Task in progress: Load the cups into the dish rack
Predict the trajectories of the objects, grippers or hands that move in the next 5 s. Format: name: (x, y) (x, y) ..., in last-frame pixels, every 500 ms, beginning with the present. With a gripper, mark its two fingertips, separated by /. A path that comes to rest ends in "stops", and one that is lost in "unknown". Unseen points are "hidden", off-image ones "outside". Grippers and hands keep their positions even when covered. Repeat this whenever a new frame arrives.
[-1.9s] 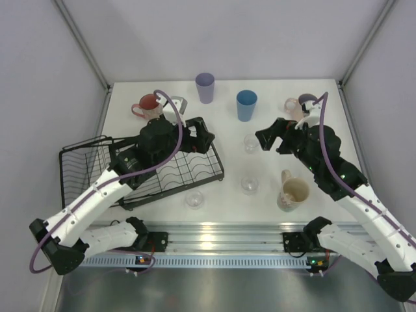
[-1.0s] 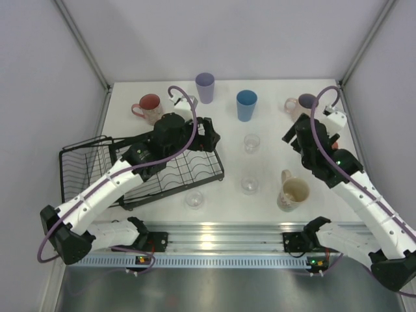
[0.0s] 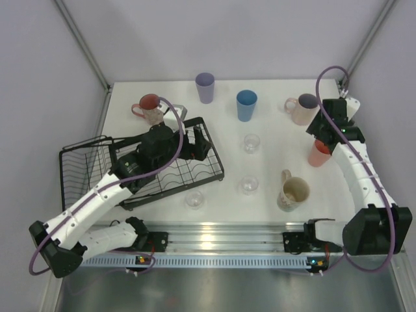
salmon pink plastic cup: (321, 153) (321, 153) (317, 146) (294, 125) (271, 121) (257, 129) (252, 129) (249, 127) (246, 125) (215, 109) (191, 121)
robot's left gripper: (188, 140)/(210, 144) (192, 144)/(212, 147) (201, 147)/(220, 150) (210, 137)/(228, 141) (226, 125)/(237, 128) (239, 124)/(245, 124) (235, 135)/(238, 134) (235, 136)/(238, 134) (235, 134)/(238, 131) (193, 105)/(206, 103) (171, 122)/(187, 123)
robot's right gripper: (315, 130)/(329, 138) (314, 136)/(323, 140) (317, 139)/(317, 139) (299, 111)/(299, 111) (286, 119)/(286, 119) (273, 126)/(273, 126) (271, 130)/(271, 130) (270, 131)/(270, 131) (264, 137)/(265, 135) (264, 142)/(277, 139) (266, 146)/(282, 144)

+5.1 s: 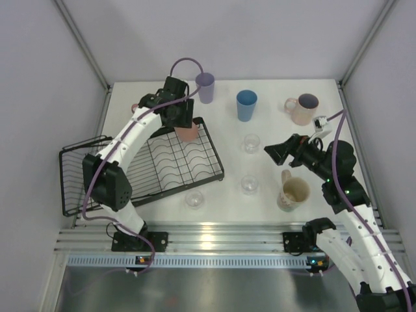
blue plastic cup: (246, 105) (246, 105) (246, 105) (246, 105) (246, 105) (246, 105) (246, 105) (247, 105) (248, 107) (250, 108) (252, 114)
robot's left gripper: (173, 125)/(188, 126) (180, 123)/(196, 126) (181, 123)/(195, 126) (182, 122)/(196, 125) (180, 117)/(199, 121) (176, 112)/(196, 115) (180, 136)/(198, 139) (174, 136)/(192, 140) (174, 139)/(192, 143) (182, 139)/(198, 142) (196, 130)/(210, 131)
robot's right gripper: (266, 147)/(282, 145) (267, 147)/(283, 146) (266, 147)/(283, 146) (265, 147)/(282, 147) (264, 147)/(281, 148) (262, 122)/(280, 125) (262, 95)/(273, 98) (252, 98)/(261, 99) (254, 105)/(254, 105) (258, 109)/(258, 109) (270, 111)/(271, 110)

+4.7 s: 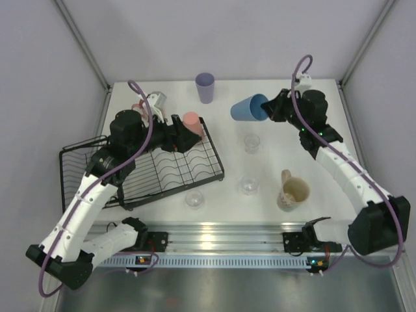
blue plastic cup: (250, 109) (254, 118) (251, 126) (240, 130) (233, 132) (226, 132) (207, 131) (195, 139) (196, 145) (199, 148) (201, 148)
robot's left gripper: (185, 134)/(201, 137) (209, 127)/(218, 124) (221, 125)/(224, 114) (229, 125)/(228, 111) (227, 128)/(226, 117) (220, 129)/(223, 120) (187, 117)/(202, 115) (181, 126)/(199, 128) (184, 134)/(202, 136) (187, 137)/(204, 139) (188, 136)/(205, 137)
robot's right gripper: (263, 105)/(263, 105) (275, 114)/(275, 114) (270, 117)/(270, 117) (256, 123)/(257, 122) (248, 126)/(252, 122) (244, 150)/(262, 133) (244, 155)/(263, 139) (243, 154)/(262, 140) (244, 154)/(263, 140) stops

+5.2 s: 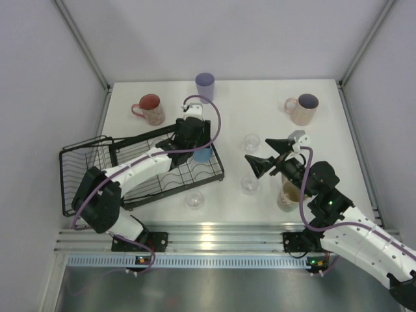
pink patterned mug: (150, 109) (150, 109) (150, 109) (150, 109) (150, 109) (150, 109) (150, 109) (152, 110) (156, 109) (157, 92) (174, 89)
robot's left gripper: (190, 135)/(206, 136) (190, 135)/(207, 137) (190, 134)/(210, 136) (187, 116)/(209, 117) (154, 88)/(175, 84) (124, 104)/(140, 97) (134, 114)/(147, 108) (140, 114)/(149, 110) (147, 113)/(148, 113) (147, 99)/(148, 99) (165, 84)/(166, 83)
robot's right gripper: (246, 154)/(266, 139) (246, 154)/(265, 140) (245, 154)/(264, 140) (244, 155)/(264, 141) (247, 148)/(268, 139) (245, 142)/(267, 135) (246, 141)/(268, 135) (247, 141)/(269, 134) (247, 141)/(269, 134) (234, 127)/(254, 118) (237, 96)/(249, 86)

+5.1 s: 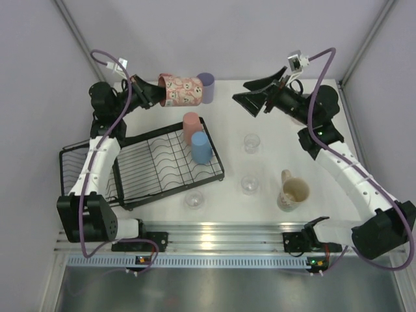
pink patterned mug: (180, 90) (188, 96) (190, 105) (199, 97) (206, 108) (206, 109) (208, 110) (212, 111) (218, 109) (220, 112) (222, 113)
robot's left gripper: (169, 89)/(170, 88) (178, 90)/(178, 90) (181, 99)/(181, 99) (187, 92)/(188, 92) (196, 105)/(198, 105) (194, 106)/(196, 106) (194, 110)/(196, 110) (202, 109)/(204, 108) (208, 105)/(214, 104) (206, 105)/(216, 103) (200, 104)/(214, 100)
robot's right gripper: (234, 94)/(244, 83) (227, 94)/(231, 85) (230, 99)/(233, 92) (229, 82)/(243, 78) (211, 100)/(223, 96) (205, 104)/(216, 100) (211, 103)/(212, 103) (219, 101)/(220, 100) (228, 99)/(229, 99) (229, 103)/(230, 102) (232, 106)/(233, 105)

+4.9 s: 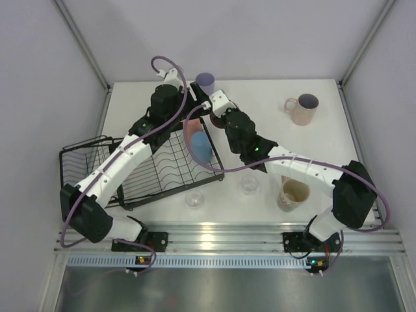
pink patterned mug: (222, 113) (227, 115) (223, 109) (222, 107) (220, 98) (215, 99) (214, 98) (213, 95) stops
robot's left gripper: (202, 104)/(215, 101) (180, 104)/(192, 96) (187, 104)/(196, 96) (196, 110)/(201, 101) (198, 112)/(202, 103) (199, 111)/(201, 105) (199, 107)/(200, 105) (199, 91)/(200, 89) (198, 92)/(198, 89) (200, 100)/(200, 98) (199, 98)/(200, 95)
robot's right gripper: (231, 105)/(232, 104) (232, 106)/(233, 106) (230, 98)/(231, 97) (229, 102)/(229, 101) (225, 98)/(226, 97) (217, 104)/(218, 103) (217, 103)/(218, 103) (215, 106)/(218, 104) (215, 101)/(216, 100) (215, 101)/(215, 100) (216, 96)/(217, 96)

